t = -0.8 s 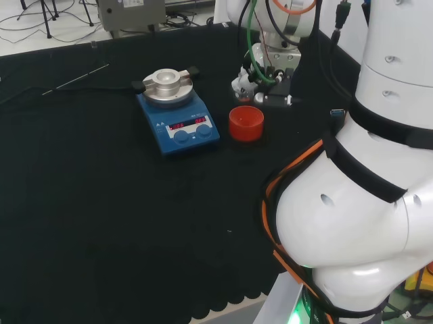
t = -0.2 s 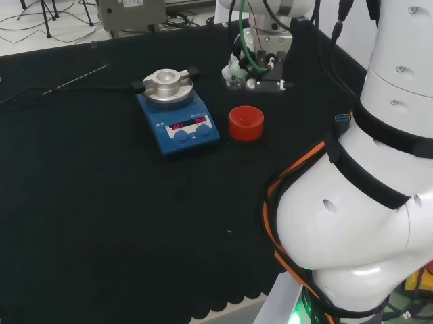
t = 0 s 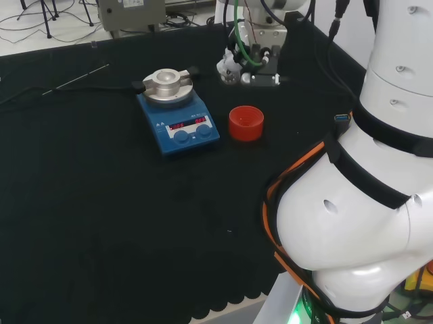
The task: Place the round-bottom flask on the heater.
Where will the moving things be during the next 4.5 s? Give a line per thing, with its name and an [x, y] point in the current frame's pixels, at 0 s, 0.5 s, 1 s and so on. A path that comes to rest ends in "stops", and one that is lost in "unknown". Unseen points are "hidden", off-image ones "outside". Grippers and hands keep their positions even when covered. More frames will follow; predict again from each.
small glass round-bottom flask: [229, 75] [213, 61] [191, 55] [174, 60] [168, 64] [167, 71] stops
robot's hand: [225, 67] [208, 52] [185, 47] [166, 52] [161, 57] [162, 61] [163, 65] [162, 66] [159, 66] [155, 55]

